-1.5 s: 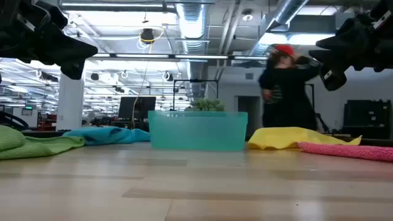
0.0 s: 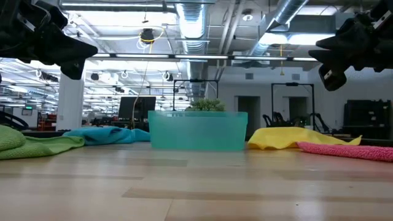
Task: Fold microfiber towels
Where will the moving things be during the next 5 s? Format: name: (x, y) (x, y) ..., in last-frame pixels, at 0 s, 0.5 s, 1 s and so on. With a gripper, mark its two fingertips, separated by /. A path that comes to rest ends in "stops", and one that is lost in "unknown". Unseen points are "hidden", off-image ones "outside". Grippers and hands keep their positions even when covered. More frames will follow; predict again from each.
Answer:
robot's left gripper: (95, 51)/(95, 51) (100, 42)/(100, 42) (99, 10)/(96, 1) outside outside outside outside (21, 75)/(28, 66) (5, 91)/outside (23, 96)/(4, 84) (4, 126)/outside

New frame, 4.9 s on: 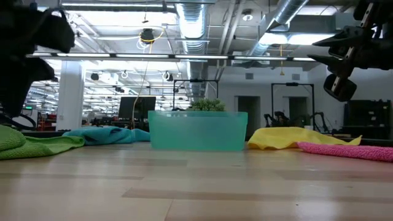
green microfiber towel: (15, 146) (15, 146) (15, 146) (16, 144) (27, 124) (49, 131) (65, 135) (74, 135) (80, 133) stops
robot's left gripper: (9, 119)/outside outside outside outside (94, 55)/(94, 55) (154, 52)/(154, 52) (160, 59)/(160, 59) (162, 60)/(162, 60) (166, 59)/(166, 59) stops
robot's right gripper: (313, 44)/(308, 57) (313, 44)/(308, 57) (313, 44)/(308, 57) (314, 32)/(309, 46) (316, 14)/(309, 26) (297, 30)/(291, 42) (253, 69)/(255, 80) (188, 103)/(205, 125) (158, 130)/(184, 148) (178, 145)/(203, 158) (162, 151)/(194, 168)

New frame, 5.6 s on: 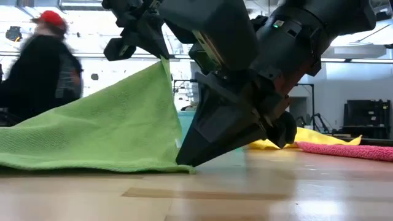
green microfiber towel: (87, 131) (111, 123) (162, 100) (171, 80) (169, 67) (157, 69) (158, 51) (185, 40) (189, 47) (194, 55) (197, 56)
robot's left gripper: (168, 59)/(168, 59) (174, 44)/(174, 44) outside outside outside outside outside outside outside outside outside
robot's right gripper: (187, 176)/(189, 177) (223, 119)/(223, 119) (261, 37)/(261, 37) outside outside outside outside outside outside outside outside

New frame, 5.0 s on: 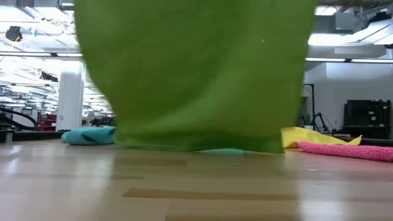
green microfiber towel: (198, 55) (194, 69) (196, 81) (196, 95) (196, 108) (196, 123) (196, 141) (193, 155) (193, 165) (193, 175) (193, 175)
robot's left gripper: outside outside outside outside outside outside (23, 31)/(23, 31) (48, 58)/(48, 58) (70, 67)/(70, 67) (73, 82)/(77, 75) (64, 71)/(60, 54)
robot's right gripper: outside outside outside outside outside outside (386, 61)/(386, 61) (363, 94)/(363, 94) (360, 107)/(356, 108) (337, 108)/(333, 109) (331, 99)/(327, 103)

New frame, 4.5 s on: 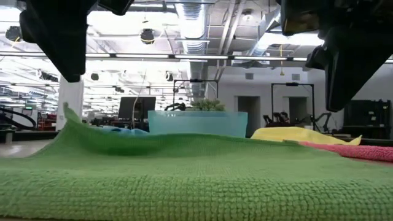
robot's left gripper: (73, 82)/(77, 75) (64, 71)/(60, 54) (106, 94)/(106, 90) (106, 130)/(107, 131) (106, 116)/(107, 116) outside outside outside outside outside outside
robot's right gripper: (337, 108)/(333, 109) (331, 99)/(327, 103) (320, 114)/(316, 115) (308, 135)/(306, 133) (306, 100)/(304, 102) outside outside outside outside outside outside

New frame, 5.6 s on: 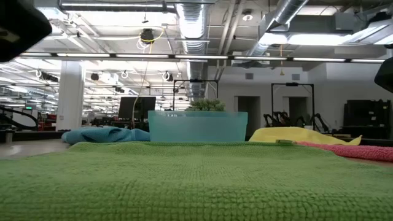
green microfiber towel: (193, 181) (193, 181) (193, 181) (193, 181) (193, 181) (192, 182) (190, 182) (193, 156) (194, 149) (195, 146) (196, 144)
robot's left gripper: outside outside outside outside outside outside outside outside (12, 90)/(12, 90) (67, 98)/(67, 99) (86, 101)/(86, 101)
robot's right gripper: outside outside outside outside outside outside outside outside (360, 99)/(359, 99) (327, 112)/(326, 112) (310, 115)/(310, 114)

